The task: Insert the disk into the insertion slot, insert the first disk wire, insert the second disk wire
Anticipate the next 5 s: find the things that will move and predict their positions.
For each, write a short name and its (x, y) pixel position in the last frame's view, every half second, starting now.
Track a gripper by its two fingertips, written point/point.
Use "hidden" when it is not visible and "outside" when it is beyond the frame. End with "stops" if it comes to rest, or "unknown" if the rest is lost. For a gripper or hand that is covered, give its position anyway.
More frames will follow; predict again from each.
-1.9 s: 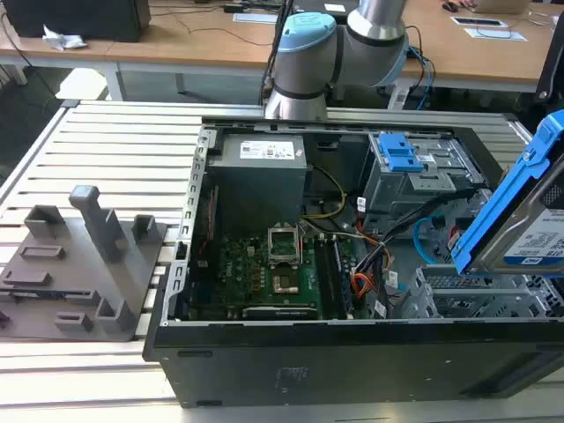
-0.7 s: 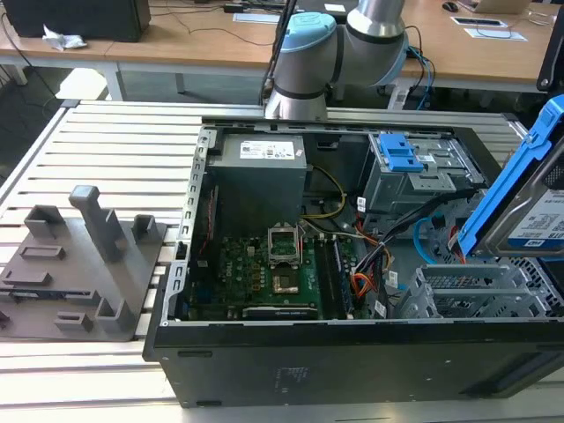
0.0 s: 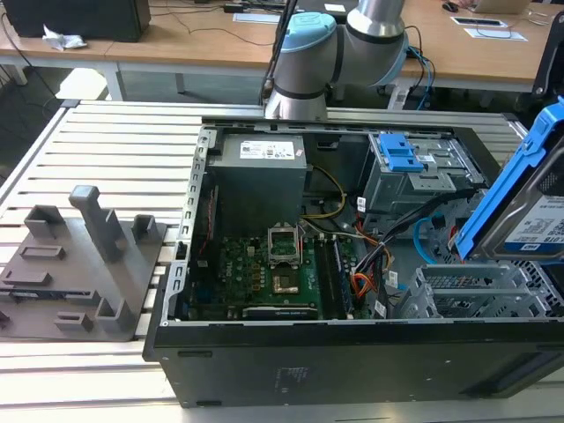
hard disk in blue caddy: (551, 192) (549, 196) (547, 200) (545, 203) (544, 204) (542, 207) (539, 209) (537, 212) (534, 215) (530, 218) (525, 221)
gripper: (532, 164)/(552, 187) (528, 170)/(548, 193) (525, 173)/(544, 196) (522, 178)/(541, 201) (520, 180)/(538, 203) (518, 183)/(536, 206) (516, 185)/(534, 209) (513, 189)/(531, 212) (512, 192)/(529, 215) (509, 195)/(526, 218) (502, 198)/(519, 221)

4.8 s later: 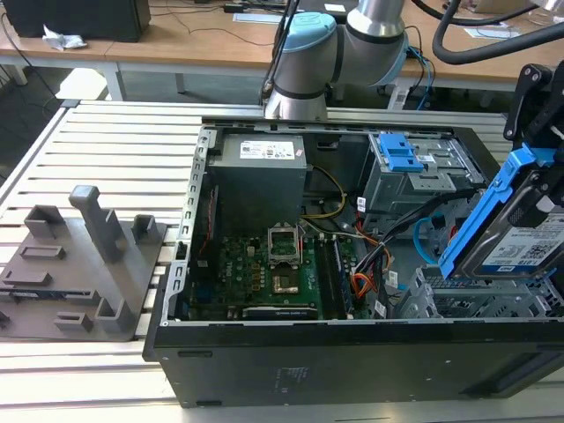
hard disk in blue caddy: (527, 219) (521, 223) (516, 227) (512, 231) (507, 236) (502, 241) (499, 245) (496, 248) (493, 252) (482, 265) (458, 294)
gripper: (505, 196)/(521, 219) (497, 200)/(513, 222) (492, 203)/(508, 225) (488, 205)/(503, 227) (484, 210)/(498, 232) (478, 219)/(491, 242) (473, 226)/(486, 248) (468, 233)/(480, 255) stops

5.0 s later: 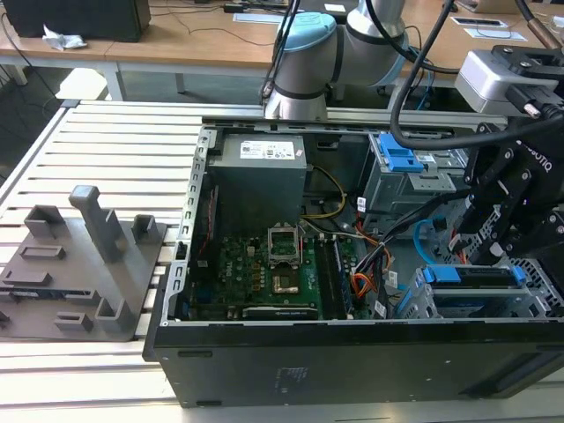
gripper: (466, 231)/(482, 259) (470, 238)/(477, 252) (473, 245)/(474, 245) (473, 245)/(473, 245) (484, 244)/(484, 244) (487, 245)/(488, 246) (489, 248)/(489, 249) (492, 251)/(492, 252) (489, 255)/(489, 256) stops

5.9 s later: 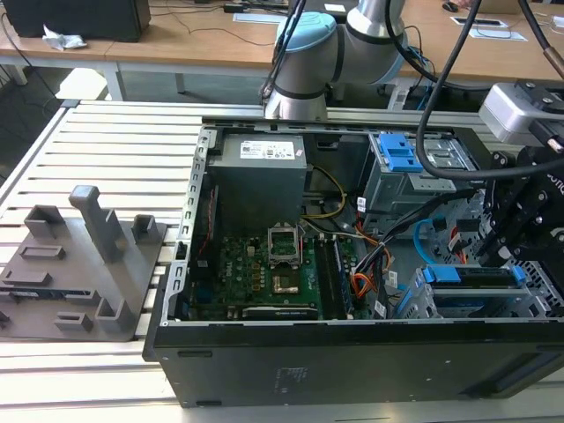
gripper: (487, 255)/(490, 259) (482, 246)/(494, 267) (477, 238)/(488, 258) (468, 238)/(479, 258) (458, 231)/(468, 251) (452, 221)/(462, 239) (448, 212)/(457, 230) (450, 210)/(459, 227) (457, 209)/(467, 226) (463, 209)/(473, 225) (463, 213)/(472, 230)

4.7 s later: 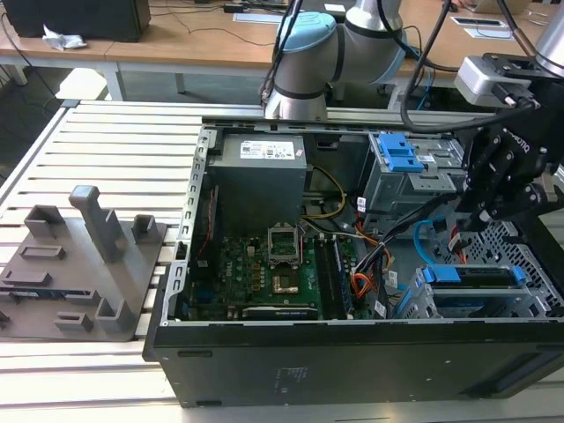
gripper: (463, 210)/(473, 227) (462, 216)/(471, 232) (461, 217)/(471, 233) (464, 223)/(467, 229) (463, 224)/(466, 229) (465, 221)/(468, 227) (464, 219)/(470, 229) (465, 221)/(468, 226) (468, 221)/(471, 226) (472, 224)/(475, 229) (476, 232)/(479, 237)

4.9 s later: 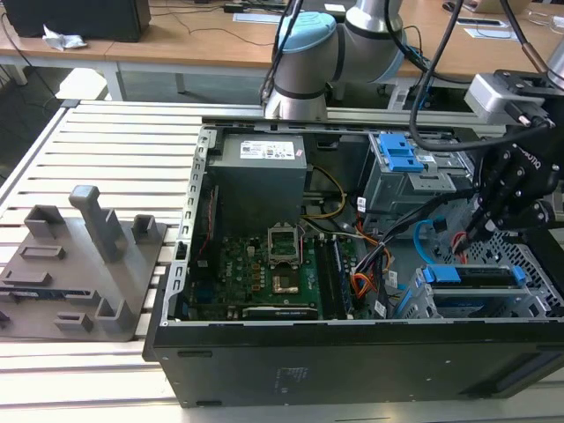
red-orange power wire with black connector: (465, 240) (469, 245) (471, 249) (472, 250) (473, 251) (475, 254) (477, 256) (478, 258) stops
gripper: (475, 231)/(478, 236) (481, 239)/(484, 245) (483, 244)/(486, 249) (484, 246)/(487, 252) (485, 248)/(488, 253) (487, 251)/(490, 257) (490, 256)/(494, 261) (492, 258)/(496, 264) (492, 259)/(495, 265) stops

